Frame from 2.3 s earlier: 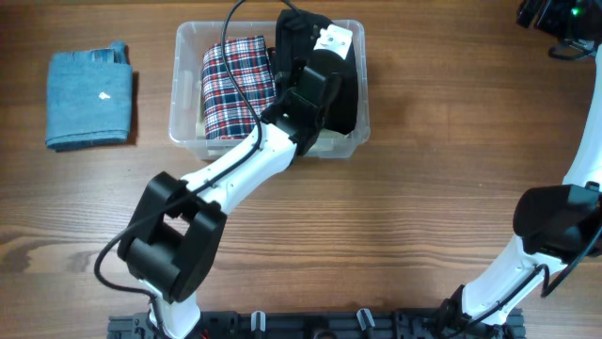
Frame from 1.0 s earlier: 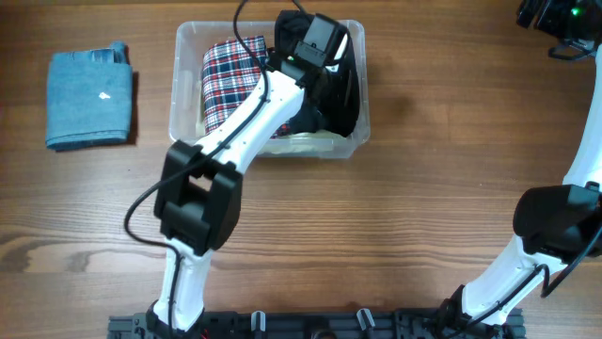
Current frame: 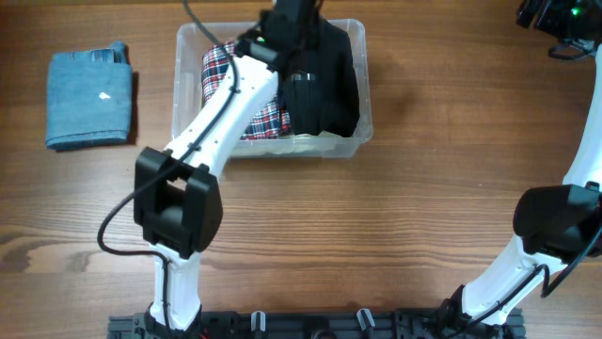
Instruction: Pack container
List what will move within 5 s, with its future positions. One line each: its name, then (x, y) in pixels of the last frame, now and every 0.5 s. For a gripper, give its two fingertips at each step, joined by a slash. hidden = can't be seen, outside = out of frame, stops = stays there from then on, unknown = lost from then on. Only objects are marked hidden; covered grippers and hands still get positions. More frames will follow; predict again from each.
folded blue jeans: (89, 98) (89, 98) (89, 98) (89, 98) (89, 98) (89, 98) (80, 98) (68, 100) (98, 55) (136, 49) (169, 61)
robot's left gripper: (293, 16)/(293, 16) (292, 43)/(292, 43) (293, 50)/(293, 50) (186, 32)/(202, 30) (78, 98)/(102, 81) (105, 98)/(134, 95) (107, 94)/(135, 98) (97, 112)/(97, 112) (91, 85)/(92, 85) (124, 46)/(124, 46) (189, 64)/(189, 64)

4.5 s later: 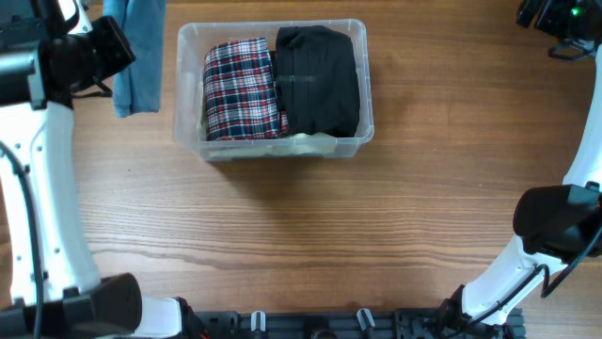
folded blue jeans: (136, 49) (169, 61) (202, 73) (226, 83) (241, 89) stops
robot's left gripper: (124, 46)/(124, 46) (189, 64)/(189, 64) (193, 70)/(196, 69) (234, 56)/(259, 51) (270, 68)/(270, 68) (255, 73)/(264, 72) (183, 108)/(238, 102) (94, 77)/(161, 54) (142, 140)/(192, 140) (170, 173)/(214, 174) (170, 185)/(213, 182)

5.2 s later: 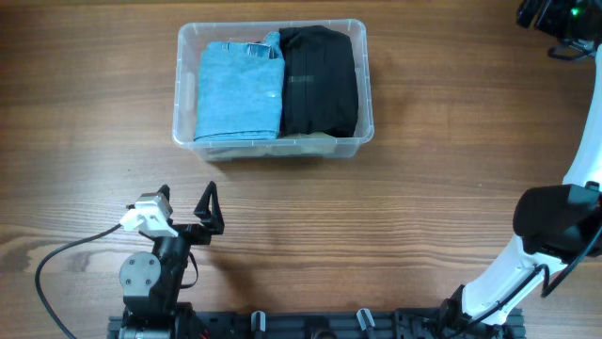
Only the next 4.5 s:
robot's right gripper: (523, 6)/(577, 24) (523, 5)/(577, 22) (483, 12)/outside (406, 164)/(466, 137) (401, 179)/(454, 158) (402, 184)/(453, 165) stops

